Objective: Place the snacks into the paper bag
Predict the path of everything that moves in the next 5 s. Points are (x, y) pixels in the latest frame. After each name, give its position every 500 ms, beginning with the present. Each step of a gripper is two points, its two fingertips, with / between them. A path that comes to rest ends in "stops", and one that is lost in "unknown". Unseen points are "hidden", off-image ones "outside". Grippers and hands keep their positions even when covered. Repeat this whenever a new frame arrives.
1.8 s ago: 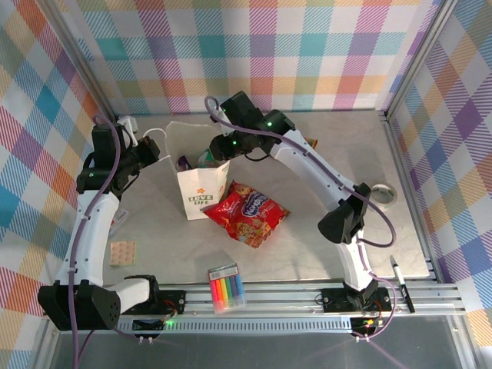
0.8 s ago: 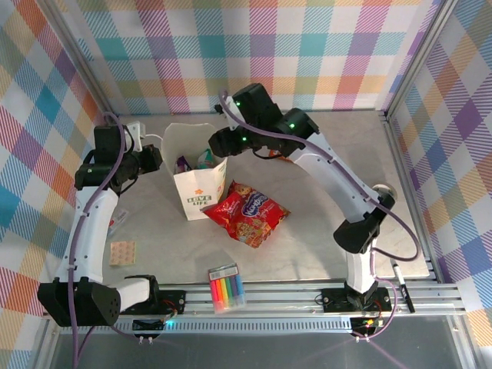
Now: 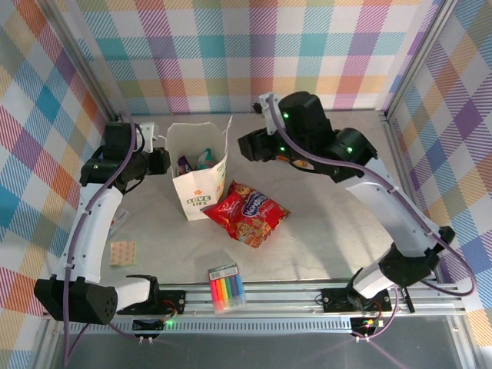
robot's left gripper: (165, 159)/(168, 159) (169, 157)/(172, 157) (170, 156)/(173, 156) (172, 156)/(175, 156) (174, 155)/(177, 155) (174, 155)/(177, 155) (174, 155)/(177, 155) (175, 157)/(178, 157) (177, 155)/(180, 154) (175, 154)/(179, 154) (168, 155)/(174, 155)
robot's right gripper: (241, 142)/(257, 134) (279, 134)/(298, 128) (304, 135)/(324, 135) (303, 145)/(322, 148) (309, 150)/(328, 158) (308, 155)/(324, 165) (302, 154)/(315, 166) (299, 145)/(311, 155) (299, 147)/(309, 155) (297, 152)/(300, 155) (300, 156)/(301, 157)

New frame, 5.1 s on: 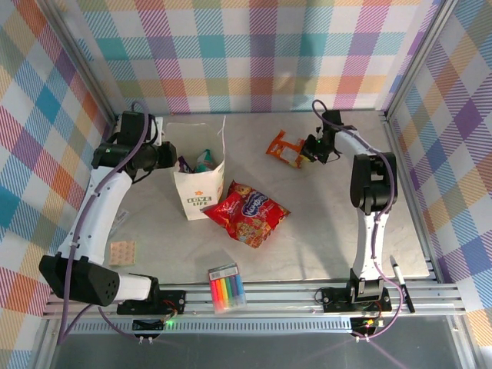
small orange snack packet: (290, 150) (291, 151) (291, 151) (298, 145) (300, 139) (294, 129) (290, 123) (270, 116) (247, 109) (217, 107) (199, 114)
robot's left gripper: (167, 156)/(173, 155) (160, 159)/(166, 159) (157, 159)/(168, 158) (161, 159)/(173, 157) (163, 160)/(169, 159) stops
robot's right gripper: (301, 156)/(302, 156) (302, 157)/(303, 157) (303, 156)/(303, 156) (306, 149)/(306, 150) (303, 138)/(303, 138) (296, 129)/(296, 129) (294, 122)/(294, 122) (278, 121)/(278, 121) (246, 114)/(247, 114) (217, 108)/(218, 108) (198, 112)/(199, 112)

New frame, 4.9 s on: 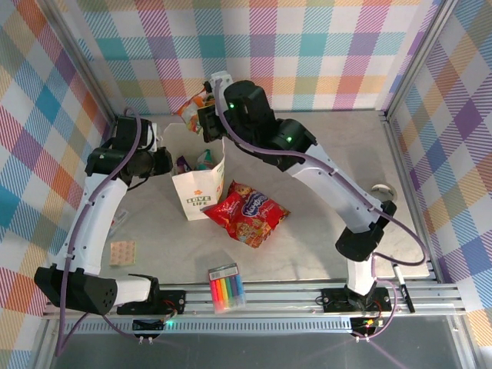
small orange snack packet: (200, 111) (195, 125) (191, 139) (190, 145) (191, 149) (191, 151) (191, 154) (191, 157) (190, 159) (191, 162) (193, 164)
robot's right gripper: (201, 111)/(201, 111) (192, 118)/(193, 118) (187, 135)/(188, 134) (190, 144)/(191, 144) (190, 148)/(190, 148) (189, 143)/(189, 143) (188, 148)/(188, 148) (187, 147)/(187, 147) (185, 152)/(185, 152) (186, 158)/(189, 157) (193, 156)/(205, 154)

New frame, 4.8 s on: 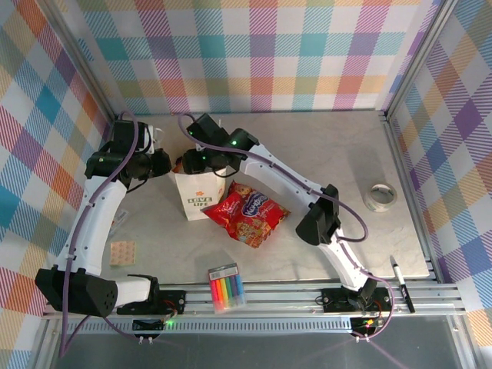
large red snack bag: (248, 213) (248, 213) (248, 213) (248, 213) (248, 213) (248, 213) (248, 213) (248, 213) (247, 212) (253, 208) (276, 202)
robot's right gripper: (188, 167)/(199, 165) (197, 149)/(206, 147) (218, 148)/(233, 142) (290, 158)/(313, 163) (300, 175)/(321, 184) (297, 187)/(318, 197) (289, 192)/(310, 202) (269, 197)/(290, 199) (254, 203)/(273, 199) (261, 204)/(266, 202) (293, 200)/(297, 200)

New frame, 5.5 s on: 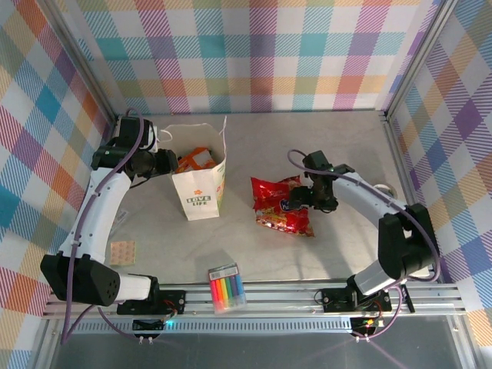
large red snack bag: (281, 204) (279, 203) (278, 201) (281, 200) (284, 198) (288, 194) (292, 184) (292, 164) (289, 140) (273, 122) (245, 115)
robot's left gripper: (161, 167)/(172, 164) (161, 166)/(172, 163) (162, 165)/(173, 162) (164, 165)/(176, 162) (164, 166)/(175, 163) (163, 166)/(175, 163) (157, 163)/(170, 160) (154, 158)/(168, 155) (147, 155)/(162, 151) (140, 152)/(154, 146) (138, 151)/(152, 145)
robot's right gripper: (295, 205)/(320, 206) (284, 211)/(307, 214) (282, 207)/(302, 213) (282, 207)/(293, 210) (294, 201)/(299, 202) (296, 194)/(301, 194) (296, 183)/(301, 183) (296, 161)/(300, 160) (297, 142)/(302, 141) (291, 125)/(296, 123) (263, 120)/(268, 117)

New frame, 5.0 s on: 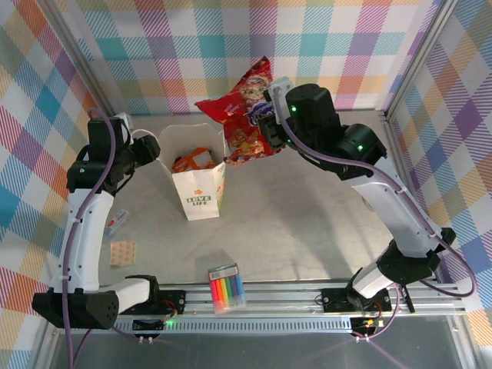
large red snack bag: (245, 115) (214, 116) (187, 116) (186, 115) (189, 115) (196, 125) (198, 128) (198, 133) (199, 135) stops
robot's left gripper: (138, 151)/(152, 145) (139, 153)/(152, 147) (137, 154)/(150, 147) (138, 156)/(149, 147) (139, 155)/(151, 147) (138, 156)/(149, 147) (139, 156)/(149, 148) (139, 156)/(149, 148) (136, 157)/(146, 148) stops
robot's right gripper: (263, 120)/(268, 117) (229, 117)/(234, 115) (202, 119)/(206, 117) (200, 116)/(204, 114) (199, 117)/(203, 115) (208, 128)/(212, 126) (210, 130)/(214, 127) (209, 136)/(213, 134) (209, 139)/(212, 136) (214, 136)/(217, 134) (215, 139)/(218, 137)

